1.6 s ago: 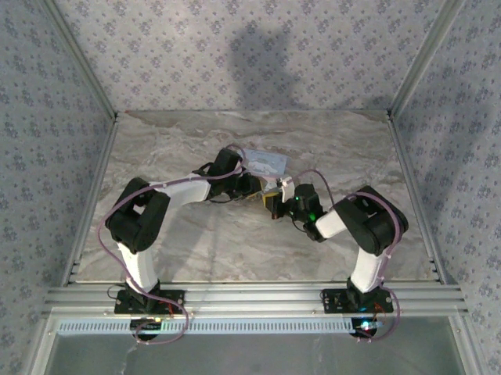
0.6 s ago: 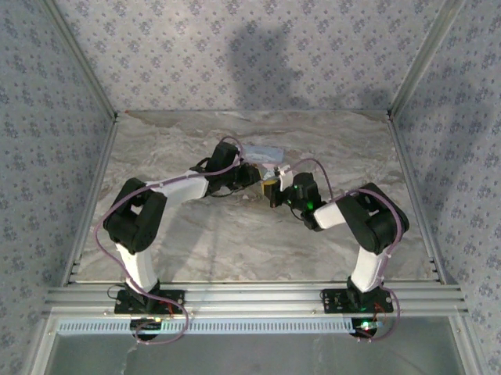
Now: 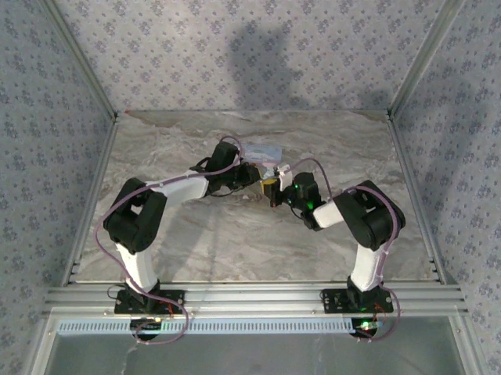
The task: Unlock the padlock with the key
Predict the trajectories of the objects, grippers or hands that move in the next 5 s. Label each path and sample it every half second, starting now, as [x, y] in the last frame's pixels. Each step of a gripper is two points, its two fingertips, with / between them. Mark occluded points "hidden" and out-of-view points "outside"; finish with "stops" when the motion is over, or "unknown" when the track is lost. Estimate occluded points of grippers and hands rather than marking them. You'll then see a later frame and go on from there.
small blue padlock: [265, 175] [265, 175] [266, 176] [267, 177] [267, 181] [263, 194] [261, 194] stops
small silver key: [261, 180] [263, 180] [264, 181] [265, 181] [265, 185] [263, 197] [262, 198] [260, 199] stops
robot's left gripper: [257, 180]/[260, 178] [258, 179]/[261, 177] [260, 180]/[263, 178] [261, 182]/[264, 180] [262, 183]/[265, 181] [261, 196]/[264, 194] [254, 199]/[265, 192] [248, 198]/[256, 189] stops
robot's right gripper: [263, 183]/[263, 183] [264, 181]/[264, 181] [265, 182]/[265, 182] [266, 183]/[266, 183] [266, 185]/[266, 185] [264, 199]/[264, 199] [263, 200]/[263, 200] [261, 200]/[261, 200] stops

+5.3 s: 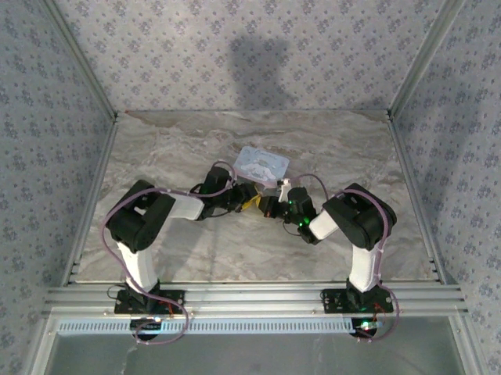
robot's right gripper: [258, 200]/[258, 200] [258, 200]/[258, 200] [261, 199]/[265, 199] [266, 195]/[273, 192] [267, 204]/[273, 196] [260, 208]/[264, 198] [261, 203]/[265, 195] [261, 200]/[263, 195] stops

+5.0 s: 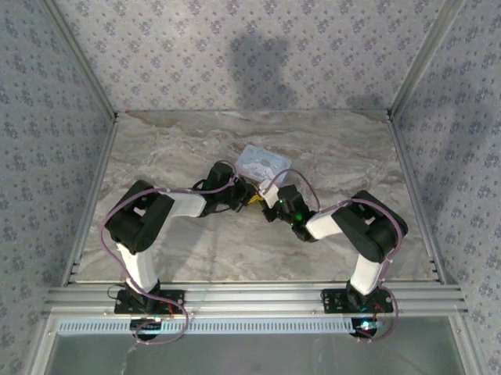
robot's left gripper: [258, 195]/[259, 194] [255, 196]/[259, 191] [232, 182]/[241, 173] [235, 162]/[248, 154] [237, 167]/[251, 160] [237, 168]/[250, 162] [233, 175]/[247, 168] [229, 185]/[242, 178] stops
robot's right gripper: [261, 196]/[261, 196] [262, 195]/[262, 195] [269, 196]/[269, 196] [269, 195]/[269, 195] [270, 196]/[271, 196] [273, 195]/[281, 196] [271, 180]/[282, 182] [270, 180]/[282, 181] [267, 187]/[277, 186] [260, 187]/[270, 186] [259, 187]/[267, 187]

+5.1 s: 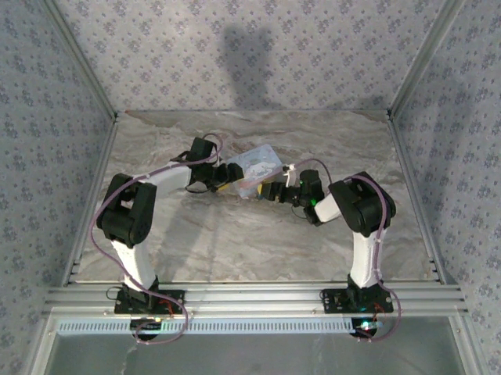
small blue padlock: [261, 194] [260, 194] [260, 194] [261, 193] [264, 192] [267, 191] [273, 185] [279, 187] [287, 209] [294, 235] [295, 249]
small silver key: [258, 199] [257, 199] [257, 199] [257, 199] [260, 197] [263, 195] [270, 189] [275, 191] [284, 214] [291, 241] [294, 255]
robot's left gripper: [229, 185]/[242, 178] [229, 185]/[242, 178] [228, 185]/[242, 178] [228, 185]/[242, 178] [228, 185]/[242, 178] [227, 186]/[241, 178] [221, 184]/[239, 175] [200, 169]/[223, 163] [182, 163]/[207, 158] [177, 165]/[202, 159] [177, 163]/[202, 157]
robot's right gripper: [258, 187]/[266, 187] [259, 187]/[264, 188] [261, 188]/[264, 188] [264, 188]/[264, 188] [268, 186]/[268, 186] [271, 185]/[271, 185] [279, 180]/[279, 180] [283, 180]/[283, 180] [287, 198]/[287, 198] [296, 230]/[296, 230] [296, 243]/[296, 243]

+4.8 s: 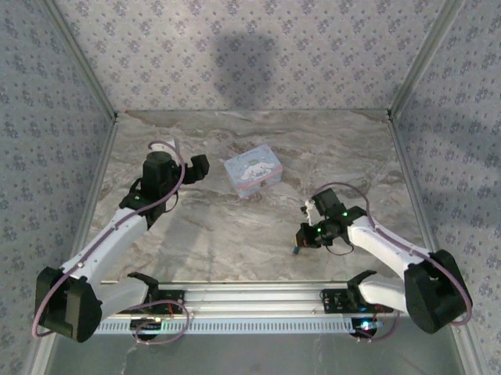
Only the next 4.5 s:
robot's left gripper: [177, 163]/[202, 157] [177, 163]/[202, 157] [177, 163]/[202, 157] [175, 161]/[201, 156] [165, 144]/[192, 141] [158, 151]/[186, 150] [150, 163]/[178, 161] [150, 168]/[177, 167] [152, 167]/[179, 167] [148, 169]/[176, 169]
robot's right gripper: [297, 243]/[297, 243] [294, 242]/[294, 242] [290, 239]/[295, 238] [297, 205]/[306, 203] [320, 169]/[348, 167] [333, 175]/[361, 178] [335, 169]/[362, 170] [333, 175]/[360, 175] [330, 180]/[356, 181] [331, 180]/[357, 181]

